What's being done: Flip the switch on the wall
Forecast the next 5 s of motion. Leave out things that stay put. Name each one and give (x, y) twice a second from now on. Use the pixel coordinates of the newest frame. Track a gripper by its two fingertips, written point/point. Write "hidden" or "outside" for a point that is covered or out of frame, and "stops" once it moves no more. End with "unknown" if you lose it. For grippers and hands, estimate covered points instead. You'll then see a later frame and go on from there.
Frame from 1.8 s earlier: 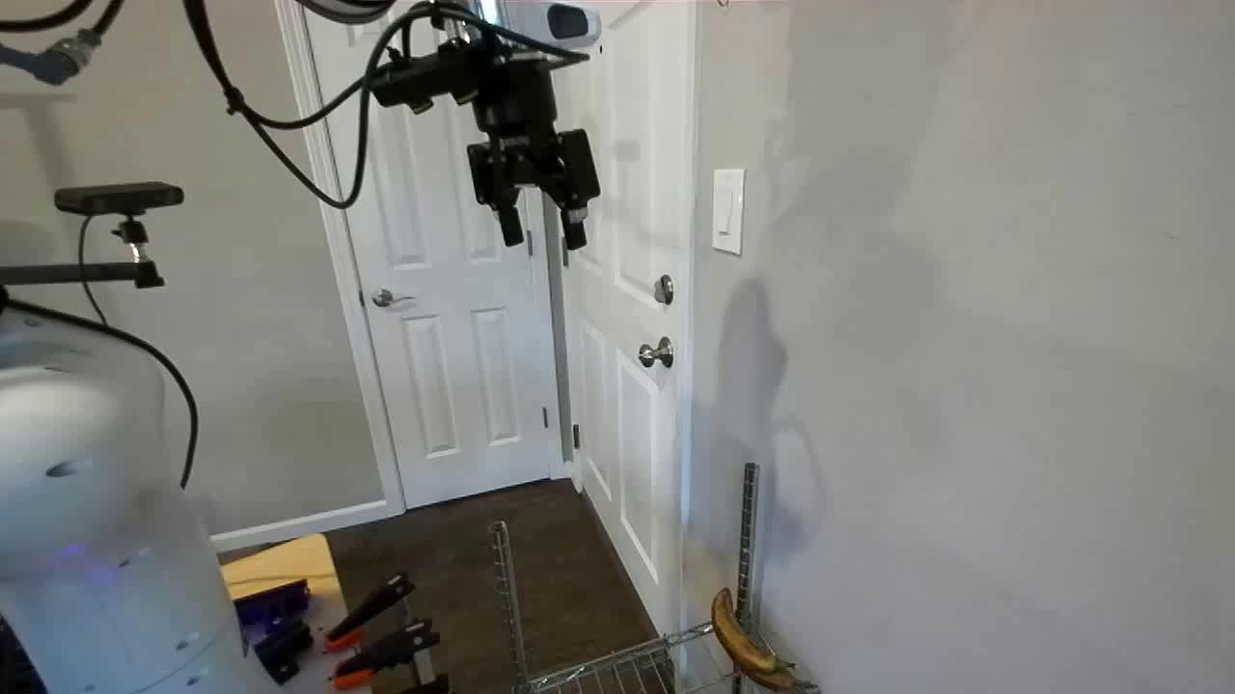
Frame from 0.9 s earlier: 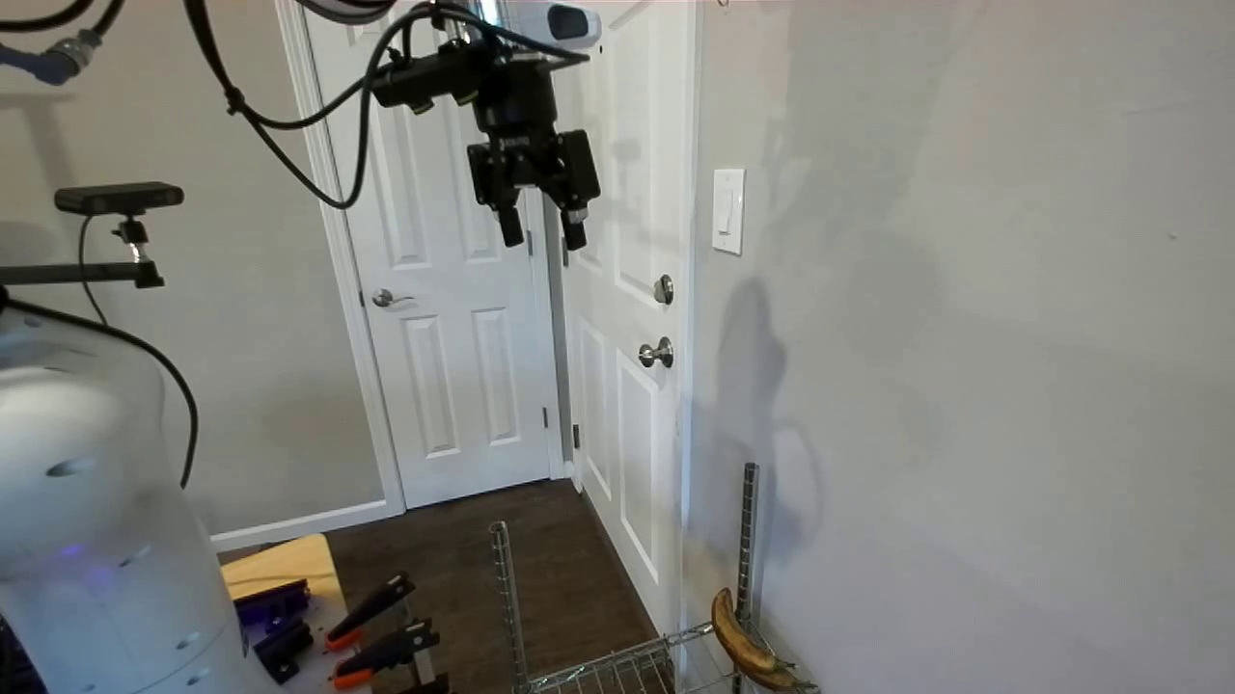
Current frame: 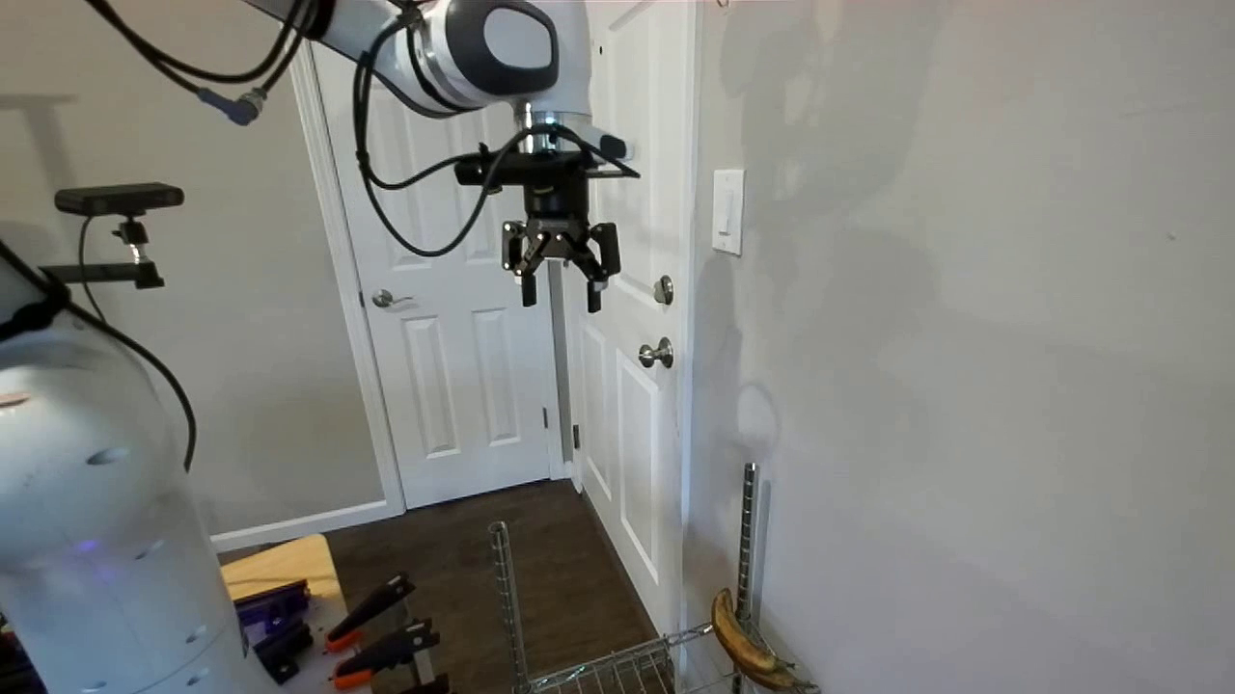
gripper: (593, 312)/(535, 307) (628, 311)/(572, 311) (652, 295)/(597, 307) (653, 273)/(600, 290) (667, 270)/(616, 287) (685, 268)/(637, 283) stops

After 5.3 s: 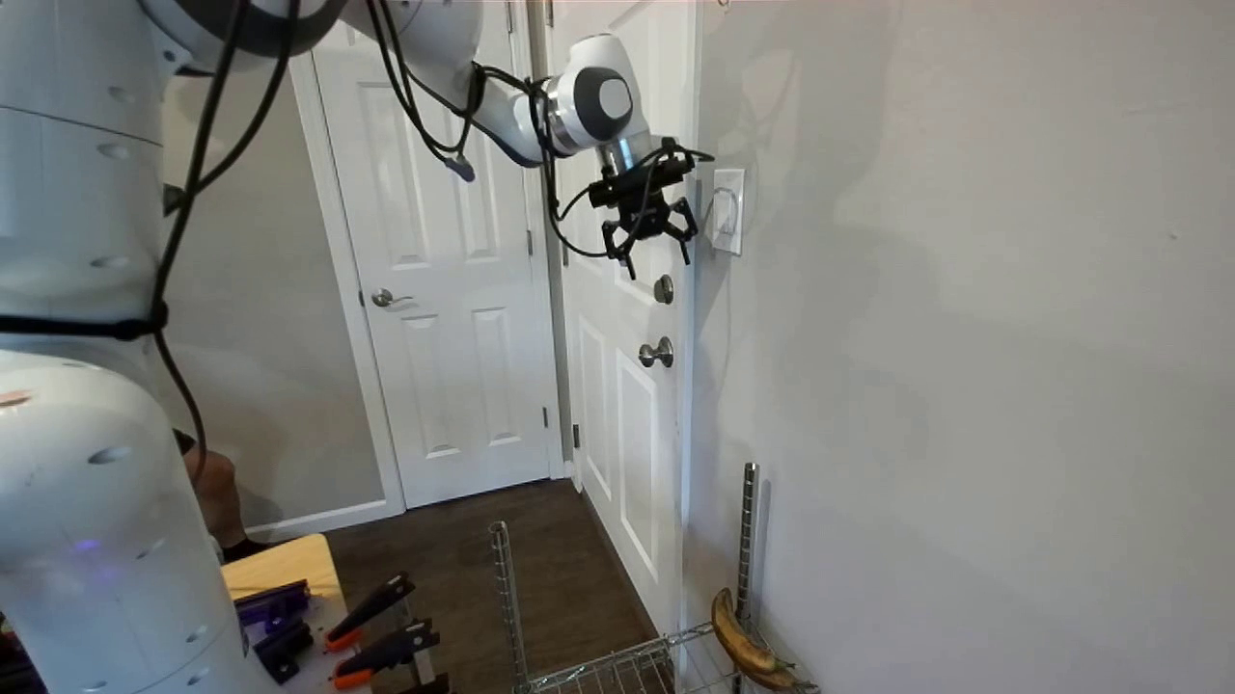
gripper: (687, 265)/(638, 279) (671, 262)/(622, 274) (669, 248)/(621, 264) (689, 239)/(641, 262) (706, 238)/(658, 263) (724, 239)/(677, 268) (718, 238)/(671, 266) (681, 224)/(634, 250) (680, 225)/(634, 251) (691, 229)/(645, 255) (703, 227)/(656, 254)

